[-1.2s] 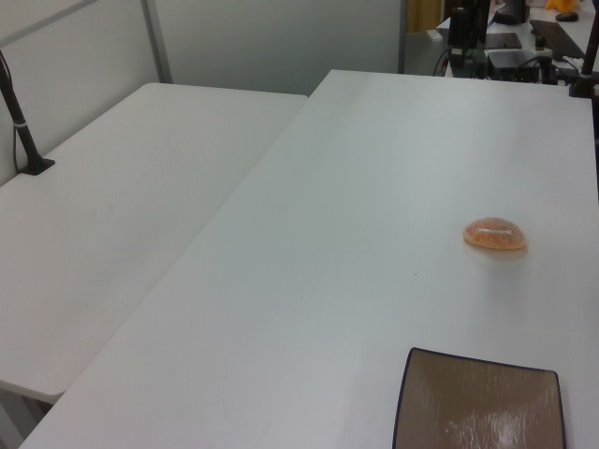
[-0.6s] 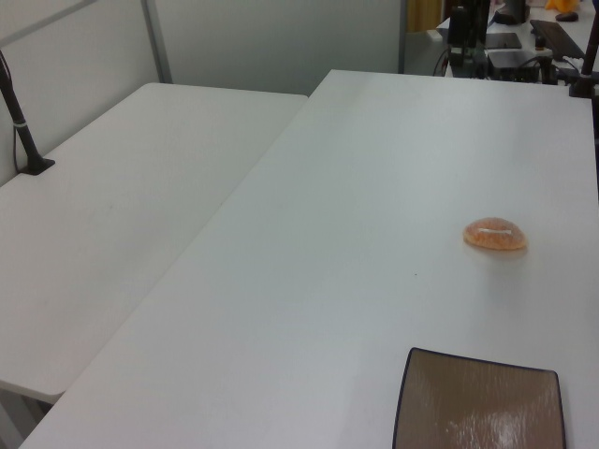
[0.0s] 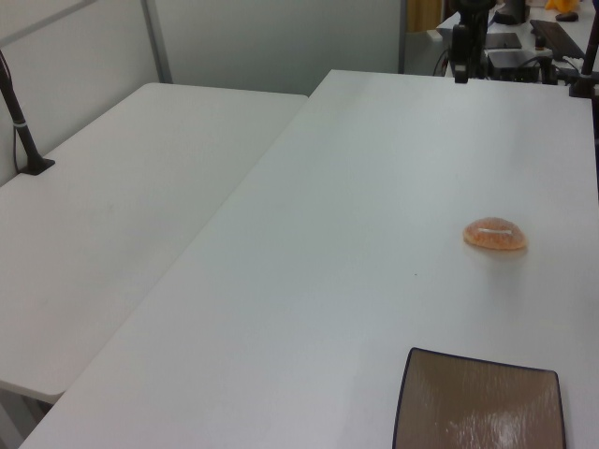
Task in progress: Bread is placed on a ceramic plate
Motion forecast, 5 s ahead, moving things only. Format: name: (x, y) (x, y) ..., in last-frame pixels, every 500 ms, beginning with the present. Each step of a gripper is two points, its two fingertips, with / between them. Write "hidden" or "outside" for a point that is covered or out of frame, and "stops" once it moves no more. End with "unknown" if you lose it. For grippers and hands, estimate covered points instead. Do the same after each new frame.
oval bread roll: (495, 235) (495, 235) (495, 235) (495, 235) (495, 235) (495, 235) (496, 237) (497, 236) (495, 187) (489, 123) (484, 104)
black two-finger gripper: (461, 81)/(465, 67) (490, 122)/(491, 105) (511, 167)/(510, 148) (503, 209)/(503, 188) (502, 234)/(502, 212) (495, 250)/(497, 228) (495, 252)/(497, 233) (496, 246)/(496, 235) (494, 197)/(494, 187) (487, 135)/(488, 124) (482, 117)/(484, 105)

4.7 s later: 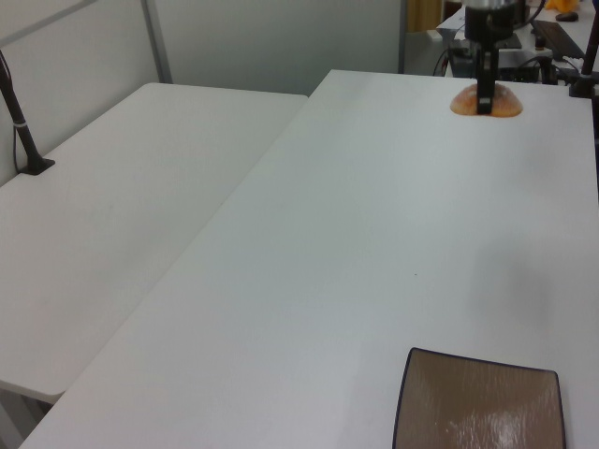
oval bread roll: (487, 101) (482, 106) (479, 178) (473, 268) (470, 350) (466, 396) (465, 416) stops
black two-finger gripper: (484, 113)/(486, 102) (481, 119)/(483, 107) (478, 191)/(480, 177) (473, 283)/(475, 265) (470, 367)/(472, 348) (466, 419)/(468, 392) (465, 427)/(468, 389) (435, 363)/(441, 328) (443, 215)/(450, 189) (452, 85)/(459, 68) (454, 66)/(460, 51)

